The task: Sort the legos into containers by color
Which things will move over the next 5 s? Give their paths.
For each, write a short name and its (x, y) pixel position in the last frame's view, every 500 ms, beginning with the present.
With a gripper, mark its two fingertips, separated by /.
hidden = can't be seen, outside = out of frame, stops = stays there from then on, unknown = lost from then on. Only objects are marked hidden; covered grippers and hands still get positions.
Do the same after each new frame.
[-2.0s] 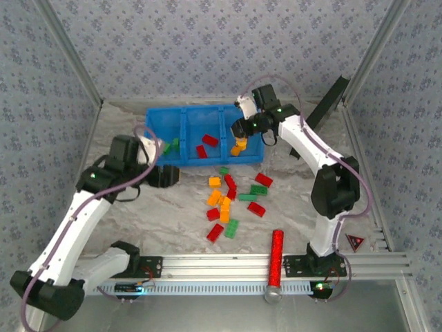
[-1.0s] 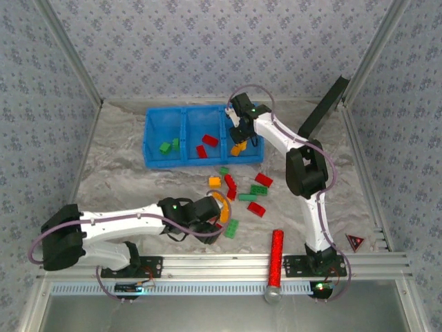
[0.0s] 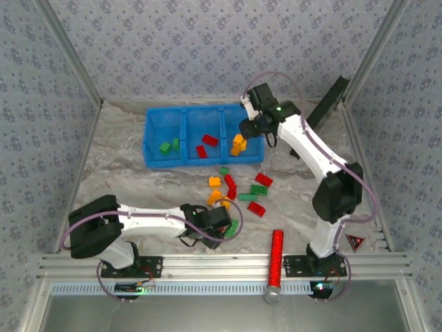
long red lego brick: (217, 232) (201, 197) (191, 155) hidden hidden (207, 151) stops
long red lego brick: (256, 209) (256, 209) (256, 209) hidden (256, 209) hidden hidden (254, 202) (244, 178) hidden hidden
robot's left gripper: (207, 232)/(217, 240) (199, 220)/(205, 223) (189, 158)/(195, 159) (197, 146)/(202, 146) (201, 145)/(206, 145) (198, 148)/(209, 149) (195, 132)/(208, 133) (190, 158)/(204, 162) (190, 194)/(206, 201) (196, 217)/(211, 227) (207, 226)/(221, 238)
robot's right gripper: (246, 131)/(257, 127) (256, 172)/(269, 170) (246, 208)/(260, 208) (253, 216)/(270, 216) (254, 215)/(272, 212) (250, 213)/(267, 208) (252, 210)/(267, 204) (253, 210)/(261, 206) (239, 182)/(246, 179) (207, 139)/(212, 136) (203, 139)/(208, 135)

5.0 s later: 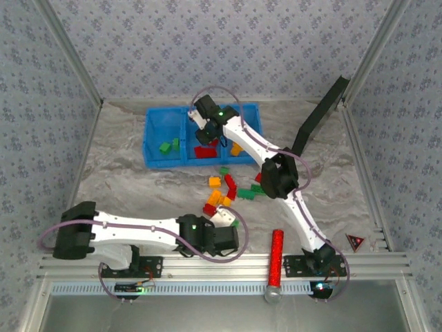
robot's left gripper: (207, 226)/(221, 238) (219, 228)/(233, 241) (222, 232)/(236, 244) (219, 232)/(234, 241) (219, 232)/(232, 241) (221, 232)/(233, 241) (225, 229)/(238, 239) (226, 227)/(238, 236) (225, 230)/(232, 233) (208, 197)/(215, 200) (168, 155)/(175, 155)
robot's right gripper: (203, 139)/(208, 135) (201, 144)/(209, 138) (200, 139)/(209, 130) (213, 138)/(227, 131) (225, 138)/(241, 132) (228, 142)/(244, 136) (229, 144)/(245, 138) (232, 146)/(248, 140) (254, 157)/(271, 151) (255, 181)/(272, 178) (246, 187)/(265, 192)

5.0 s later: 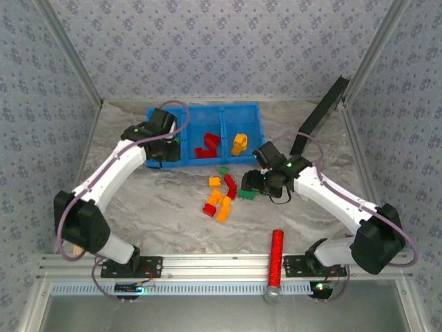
long red lego brick: hidden hidden (264, 179) (263, 177) (263, 175) (264, 174) hidden hidden hidden hidden (198, 140)
robot's left gripper: (168, 156)/(176, 156) (166, 147)/(172, 146) (166, 147)/(177, 146) (164, 138)/(178, 137) (161, 128)/(176, 127) (162, 129)/(178, 129) (180, 160)/(195, 167) (189, 184)/(199, 199) (172, 192)/(185, 210) (175, 193)/(188, 213) (204, 192)/(212, 216)
robot's right gripper: (246, 187)/(265, 191) (247, 186)/(265, 193) (259, 176)/(278, 183) (255, 175)/(272, 181) (255, 175)/(273, 179) (258, 176)/(271, 178) (251, 154)/(264, 153) (214, 127)/(225, 119) (203, 143)/(210, 132) (204, 148)/(212, 134) (205, 132)/(217, 117)

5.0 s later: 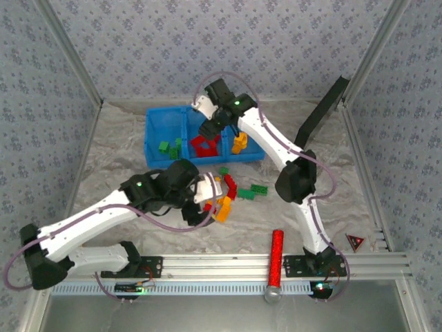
long dark green lego brick: (246, 194) hidden hidden hidden hidden hidden hidden hidden (164, 138) (166, 149) (168, 153)
robot's left gripper: (206, 192)/(213, 216) (236, 191)/(236, 213) (250, 190)/(249, 209) (250, 192)/(249, 209) (245, 192)/(246, 207) (246, 195)/(247, 202) (246, 167)/(248, 174) (193, 133)/(199, 137) (163, 131)/(168, 131) (163, 144)/(169, 144) (161, 146)/(172, 145)
robot's right gripper: (206, 131)/(218, 116) (272, 122)/(292, 112) (287, 160)/(308, 159) (284, 160)/(304, 160) (283, 160)/(303, 160) (283, 160)/(303, 160) (282, 160)/(301, 162) (248, 183)/(268, 187) (232, 196)/(254, 201) (223, 199)/(245, 204) (217, 205)/(236, 209)

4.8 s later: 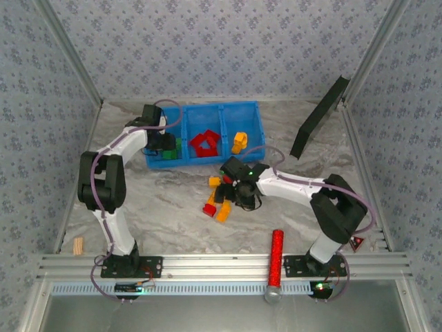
long orange lego brick: (223, 214) (226, 215) (228, 216) (236, 186) (244, 153) (247, 145) (247, 148) stops
robot's left gripper: (162, 147)/(171, 146) (161, 146)/(173, 145) (160, 147)/(173, 146) (158, 135)/(172, 133) (166, 142)/(183, 148) (176, 178)/(192, 191) (190, 200)/(205, 214) (195, 201)/(210, 214) (198, 206)/(211, 218) (204, 208)/(212, 215) (201, 186)/(210, 192)
robot's right gripper: (220, 201)/(241, 206) (217, 210)/(236, 214) (221, 213)/(234, 216) (232, 210)/(239, 210) (240, 148)/(247, 149) (244, 142)/(251, 142) (241, 144)/(251, 143) (241, 139)/(253, 138) (248, 138)/(261, 136) (253, 151)/(269, 150) (261, 174)/(277, 174)

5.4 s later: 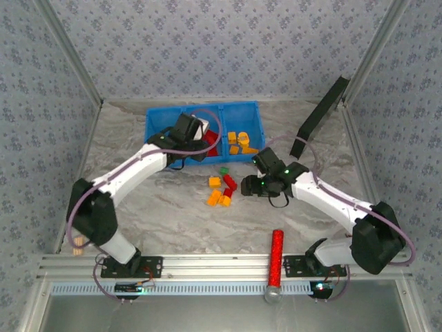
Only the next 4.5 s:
small orange lego brick: (224, 201) hidden hidden hidden (224, 201) hidden hidden hidden hidden (240, 149)
robot's left gripper: (194, 146)/(203, 149) (200, 141)/(208, 144) (199, 143)/(212, 147) (198, 133)/(212, 137) (195, 124)/(210, 128) (182, 139)/(199, 144) (186, 172)/(201, 184) (201, 190)/(212, 207) (227, 198)/(235, 216) (248, 194)/(251, 213)
robot's right gripper: (245, 190)/(260, 190) (229, 197)/(244, 200) (224, 204)/(239, 207) (220, 203)/(235, 206) (221, 203)/(232, 204) (231, 204)/(239, 204) (244, 157)/(251, 155) (239, 141)/(245, 138) (239, 147)/(248, 142) (241, 146)/(254, 138)

